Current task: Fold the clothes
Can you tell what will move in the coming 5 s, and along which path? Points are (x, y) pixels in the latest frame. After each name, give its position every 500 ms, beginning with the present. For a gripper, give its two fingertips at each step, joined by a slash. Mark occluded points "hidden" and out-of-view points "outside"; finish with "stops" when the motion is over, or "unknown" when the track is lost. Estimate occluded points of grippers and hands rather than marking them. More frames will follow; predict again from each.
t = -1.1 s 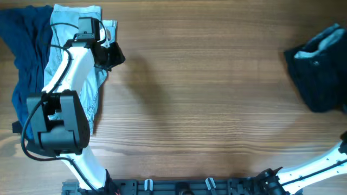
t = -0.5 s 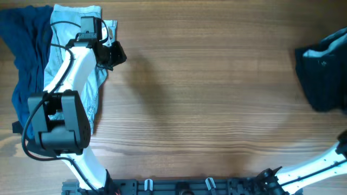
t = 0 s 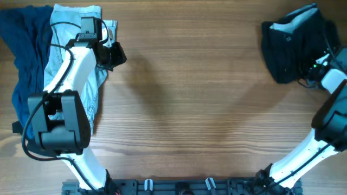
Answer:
robot's left gripper: (120, 61)/(126, 58) (120, 61)/(126, 59) (116, 59)/(128, 55) (102, 40)/(128, 37) (102, 40)/(128, 37) (103, 40)/(128, 37) (103, 40)/(128, 37) (103, 40)/(128, 37) (102, 41)/(128, 37) (85, 71)/(114, 69) (86, 96)/(112, 96)
robot's right gripper: (297, 65)/(298, 66) (298, 61)/(299, 67) (332, 39)/(343, 56) (241, 77)/(264, 63) (249, 84)/(283, 63) (237, 108)/(265, 98) (239, 107)/(268, 97) stops

